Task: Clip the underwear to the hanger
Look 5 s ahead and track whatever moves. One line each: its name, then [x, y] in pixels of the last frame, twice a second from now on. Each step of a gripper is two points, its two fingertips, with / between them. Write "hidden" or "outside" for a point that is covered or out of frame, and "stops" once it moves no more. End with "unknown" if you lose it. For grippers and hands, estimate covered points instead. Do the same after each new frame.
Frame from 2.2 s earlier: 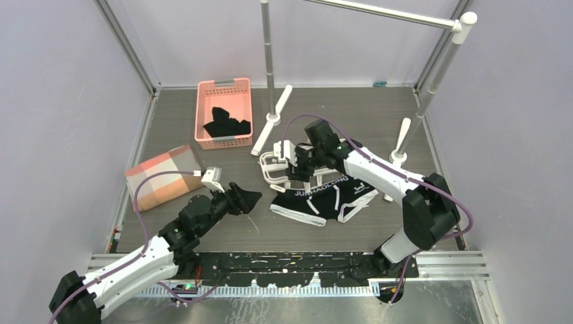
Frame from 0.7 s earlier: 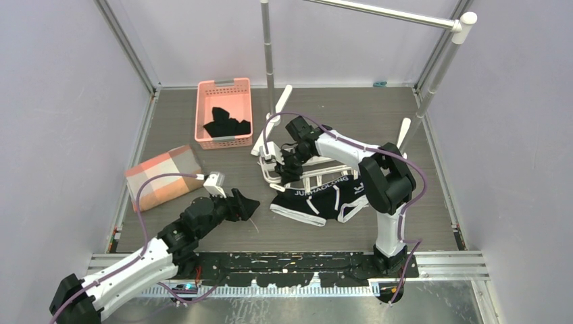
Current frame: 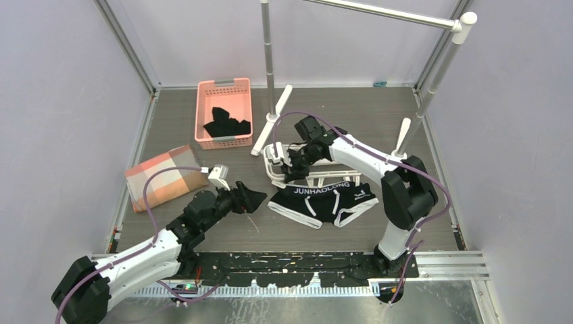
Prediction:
white clip hanger: [312, 162] [311, 161] [308, 160] [307, 161] [307, 162] [307, 162] [307, 162] [307, 162] [309, 162] [312, 158] [317, 150]
black underwear with white trim: [323, 202] [319, 205] [314, 207] [314, 207] [314, 207] [314, 207] [315, 207] [315, 208] [318, 204] [322, 198] [324, 191]
robot's left gripper: [250, 191]/[265, 192] [258, 180]/[271, 191] [265, 181]/[275, 202] [269, 177]/[279, 200] [275, 173]/[284, 193] [280, 177]/[285, 188] [284, 182]/[284, 184] [281, 182]/[282, 183] [278, 187]/[279, 188] [279, 183]/[279, 184] [281, 168]/[281, 169]
robot's right gripper: [284, 181]/[283, 176] [286, 182]/[284, 176] [289, 183]/[287, 177] [291, 185]/[288, 179] [291, 185]/[289, 179] [291, 185]/[289, 179] [291, 185]/[289, 179] [291, 184]/[289, 178] [291, 185]/[285, 167] [298, 203]/[294, 186] [290, 194]/[293, 183]

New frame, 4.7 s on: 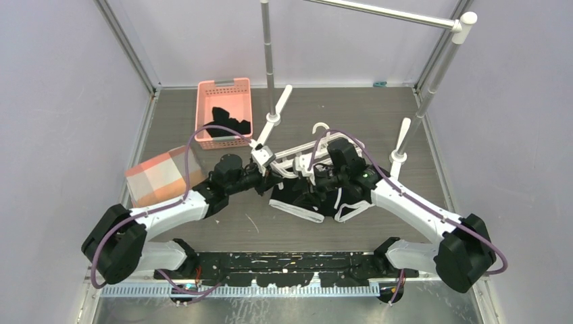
robot's left gripper: [280, 176]/[281, 177] [279, 167]/[280, 168] stops
robot's right gripper: [294, 203]/[293, 189] [286, 192]/[291, 183] [286, 195]/[295, 189] [289, 214]/[298, 208] [288, 210]/[299, 199] [291, 198]/[297, 192] [293, 214]/[298, 209] [294, 218]/[299, 213] [293, 197]/[297, 194] [295, 200]/[298, 198] [305, 217]/[308, 216]

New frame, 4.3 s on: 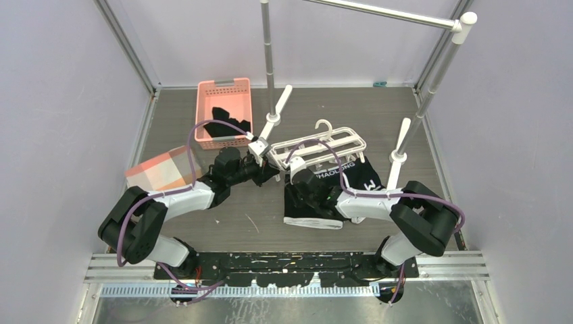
robot's right gripper: [291, 194]/[294, 192] [299, 212]/[301, 211] [301, 211]/[305, 208] [297, 198]/[302, 183] [303, 196]/[303, 180] [305, 196]/[304, 181] [303, 191]/[303, 175] [306, 191]/[306, 177] [306, 186]/[306, 185] [306, 193]/[305, 192] [298, 189]/[297, 188]

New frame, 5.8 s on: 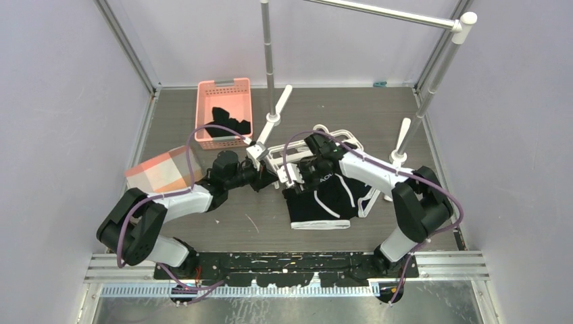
black underwear with white trim: [329, 197] [328, 196] [327, 195] [327, 194] [331, 193] [341, 192] stops
robot's right gripper: [297, 192]/[292, 179] [296, 195]/[292, 183] [299, 198]/[295, 185] [297, 192]/[297, 192] [302, 179]/[302, 179] [302, 200]/[302, 196] [304, 216]/[301, 202] [296, 195]/[294, 181] [302, 199]/[299, 188] [306, 193]/[306, 193] [306, 174]/[306, 174]

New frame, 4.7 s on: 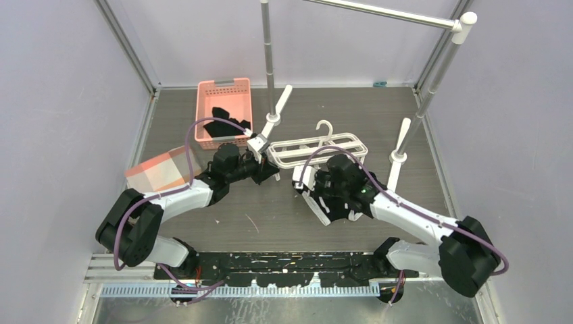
robot's right gripper: [307, 183]/[307, 183] [303, 184]/[304, 184] [292, 216]/[297, 204] [297, 196]/[303, 182] [300, 195]/[302, 183] [307, 199]/[308, 188] [305, 196]/[307, 183] [308, 205]/[309, 191] [311, 204]/[311, 193] [307, 186]/[307, 185] [302, 200]/[303, 195]

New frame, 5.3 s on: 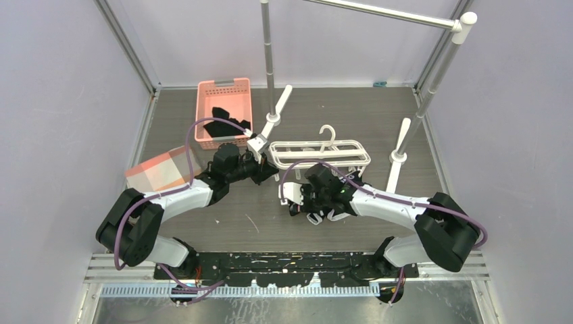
robot's right gripper: [303, 207]/[303, 196] [301, 208]/[300, 201] [297, 200]/[296, 182] [302, 206]/[300, 190] [304, 208]/[302, 194] [305, 209]/[303, 199] [306, 212]/[305, 206] [309, 219]/[308, 210] [304, 216]/[303, 208] [300, 211]/[297, 193] [304, 213]/[301, 194]

